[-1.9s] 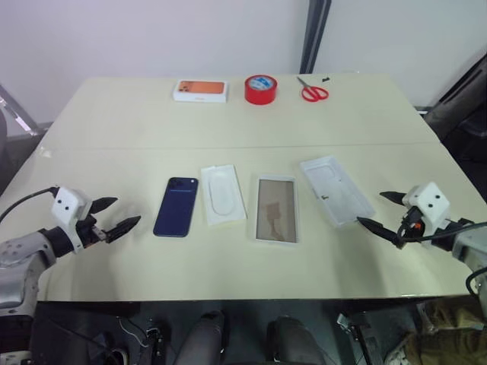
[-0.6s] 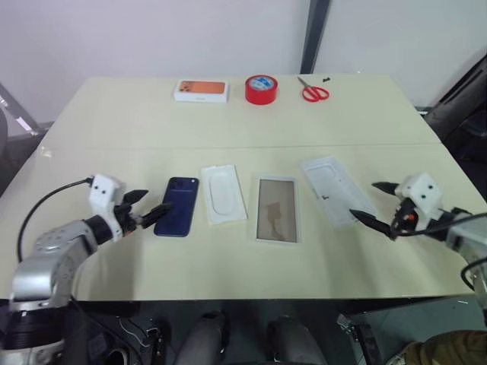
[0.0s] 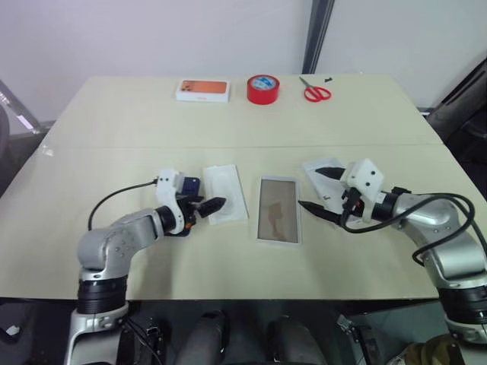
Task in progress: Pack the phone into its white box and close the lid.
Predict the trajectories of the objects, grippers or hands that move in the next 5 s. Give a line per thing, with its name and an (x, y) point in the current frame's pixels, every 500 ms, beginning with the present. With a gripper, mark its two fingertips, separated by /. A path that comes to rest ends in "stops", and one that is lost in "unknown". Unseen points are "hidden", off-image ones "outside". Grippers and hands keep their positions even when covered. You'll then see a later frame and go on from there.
white insert tray: (224, 195) (227, 193) (228, 187) (229, 181) (233, 177) (238, 174) (246, 175) (249, 182) (251, 189) stops
white box base: (277, 210) (277, 210) (277, 210) (277, 210) (277, 210) (270, 202) (257, 195) (255, 194) stops
left gripper: (226, 199)/(205, 198) (235, 198)/(222, 200) (229, 192)/(220, 194) (223, 185)/(218, 188) (222, 182)/(220, 184) (227, 179)/(225, 182) (233, 178)/(230, 181) (227, 177)/(219, 176) (221, 176)/(208, 171) (211, 179)/(195, 171) (205, 181)/(189, 172)
right gripper: (298, 201)/(315, 170) (299, 201)/(317, 172) (289, 221)/(302, 189) (278, 242)/(286, 207) (269, 259)/(272, 222) (263, 235)/(265, 227) (251, 229)/(254, 209) (249, 210)/(251, 197) (247, 190)/(248, 184) (246, 192)/(247, 189) (249, 198)/(251, 195)

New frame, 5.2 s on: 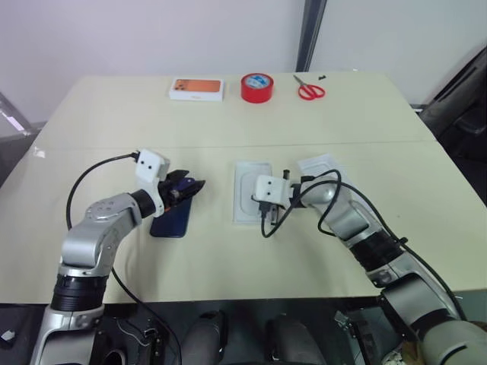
dark blue phone: (171, 207) (171, 207) (171, 207) (171, 207) (171, 207) (179, 206) (179, 203) (179, 200) (178, 199) (187, 189) (191, 185)
left gripper: (205, 181)/(189, 172) (205, 180)/(189, 171) (186, 182)/(172, 178) (161, 184)/(151, 187) (162, 210)/(151, 214) (174, 208)/(164, 212) (182, 207)/(173, 213) (182, 208)/(178, 212) (178, 208)/(175, 211) (190, 197)/(187, 201) (196, 192)/(193, 196)
right gripper: (251, 198)/(253, 195) (246, 198)/(247, 195) (229, 190)/(231, 187) (212, 184)/(214, 182) (186, 214)/(188, 209) (189, 213)/(191, 208) (190, 213)/(192, 208) (194, 210)/(195, 205) (209, 205)/(210, 198) (245, 231)/(247, 208) (244, 232)/(245, 217)

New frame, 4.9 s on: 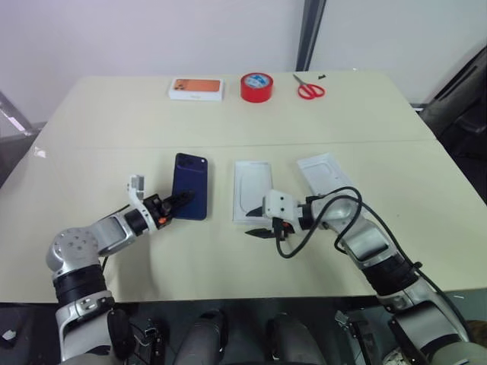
white insert tray: (252, 192) (248, 194) (236, 200) (236, 202) stops
white box base: (252, 193) (248, 196) (236, 202) (236, 205) stops
dark blue phone: (190, 186) (196, 178) (206, 175) (217, 188) (232, 201) stops
left gripper: (195, 194)/(192, 198) (201, 186)/(198, 190) (210, 183)/(207, 187) (219, 195)/(216, 199) (232, 198)/(229, 202) (236, 204)/(231, 207) (234, 205)/(227, 208) (233, 207)/(223, 209) (231, 208)/(220, 211) (232, 206)/(218, 210) (228, 205)/(213, 208)
right gripper: (244, 233)/(246, 215) (240, 229)/(242, 222) (239, 232)/(242, 220) (261, 229)/(267, 196) (263, 224)/(269, 192) (259, 222)/(267, 191) (258, 222)/(266, 191) (256, 222)/(264, 190) stops

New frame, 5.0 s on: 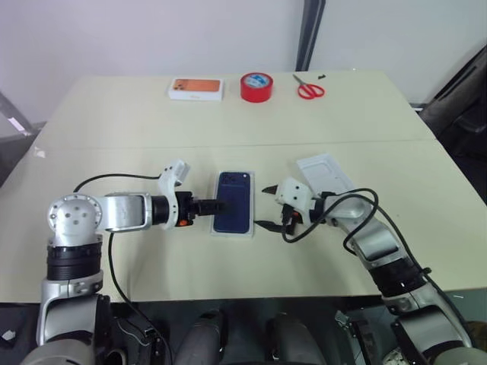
white insert tray: (233, 202) (236, 203) (239, 204) (273, 206) (285, 207) stops
white box base: (233, 205) (236, 205) (239, 205) (273, 208) (285, 209) stops
dark blue phone: (232, 202) (235, 203) (239, 203) (273, 207) (285, 208) stops
white box lid with phone picture: (336, 191) (336, 191) (336, 191) (336, 191) (336, 191) (336, 191) (336, 191) (336, 191) (336, 190) (334, 186) (288, 145)
left gripper: (228, 205)/(213, 208) (225, 203)/(215, 206) (222, 201)/(218, 203) (254, 202)/(251, 204) (264, 203)/(261, 204) (256, 198)/(250, 195) (245, 197)/(231, 175) (239, 215)/(225, 185) (237, 225)/(224, 193) (240, 221)/(226, 190) (231, 199)/(214, 173)
right gripper: (253, 222)/(262, 191) (256, 212)/(262, 192) (260, 199)/(262, 194) (295, 199)/(297, 196) (303, 198)/(305, 195) (311, 197)/(314, 193) (314, 209)/(329, 188) (313, 208)/(327, 180) (314, 206)/(323, 181) (323, 198)/(327, 189) (278, 157)/(285, 155)

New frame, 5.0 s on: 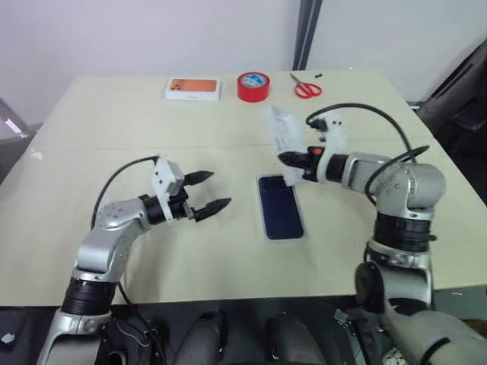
white box lid with phone picture: (288, 145) (247, 171) (242, 205) (250, 198) (267, 202) (279, 204) (284, 204) (288, 204) stops
left gripper: (231, 199)/(214, 173) (212, 175)/(190, 158) (216, 182)/(200, 169) (239, 198)/(235, 200) (248, 198)/(244, 199) (248, 199)/(245, 200) (258, 205)/(255, 206) (264, 206)/(261, 208) (261, 197)/(258, 199) (259, 189)/(255, 190) (278, 194)/(274, 195)
right gripper: (278, 157)/(285, 155) (242, 176)/(250, 182) (235, 205)/(243, 209) (244, 196)/(252, 202) (279, 188)/(285, 188) (305, 180)/(307, 179) (303, 185)/(305, 182) (305, 189)/(307, 186) (310, 186)/(312, 184) (314, 183)/(316, 181) (293, 204)/(295, 202)

